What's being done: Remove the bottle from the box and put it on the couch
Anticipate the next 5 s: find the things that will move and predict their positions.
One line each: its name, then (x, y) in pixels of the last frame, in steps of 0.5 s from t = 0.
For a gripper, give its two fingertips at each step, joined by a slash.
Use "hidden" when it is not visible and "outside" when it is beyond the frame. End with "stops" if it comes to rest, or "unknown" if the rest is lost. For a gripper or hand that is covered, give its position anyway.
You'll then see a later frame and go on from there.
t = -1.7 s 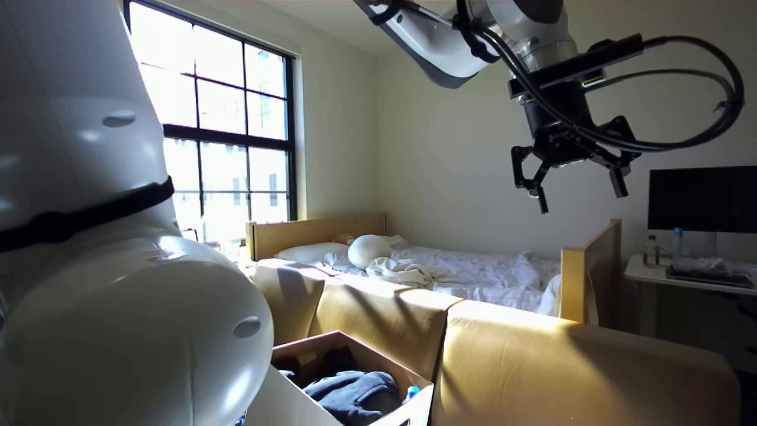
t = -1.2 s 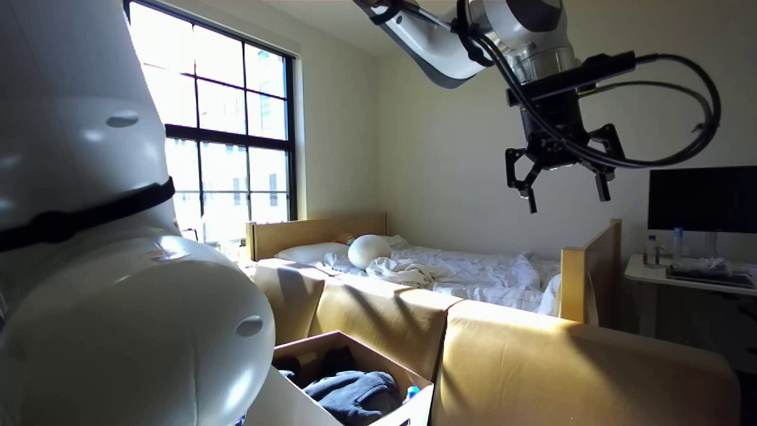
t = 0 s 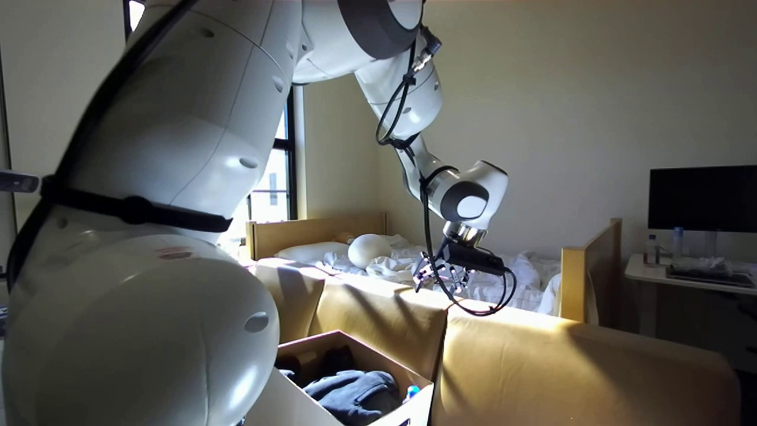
gripper: (449, 299)/(418, 292) (411, 318)/(383, 306) (412, 319)/(384, 306) (394, 350)/(364, 339) (377, 369)/(346, 361) (392, 394)/(360, 392) (413, 385)/(384, 389) (405, 389)/(378, 395) (422, 391)/(395, 399) (414, 399)/(393, 405) (414, 401)/(403, 402)

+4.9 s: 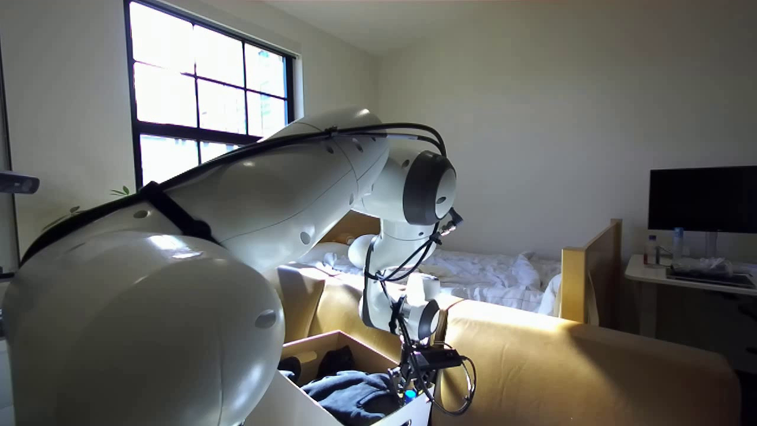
clear water bottle with blue cap and label: (402, 425) (401, 416) (403, 380) (428, 350) (463, 374) (478, 406) hidden hidden hidden hidden hidden
gripper: (414, 402)/(402, 404) (415, 394)/(404, 394) (411, 357)/(401, 355) (441, 322)/(431, 319) (477, 335)/(465, 333) (497, 414)/(483, 413) outside outside outside outside (552, 398)/(517, 408)

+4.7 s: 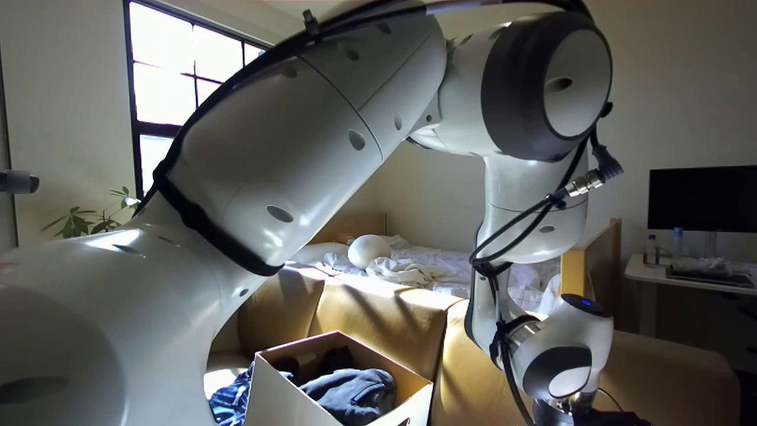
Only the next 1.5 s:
gripper: outside (541, 380)/(503, 382) (483, 348)/(441, 330) (456, 358)/(418, 330)

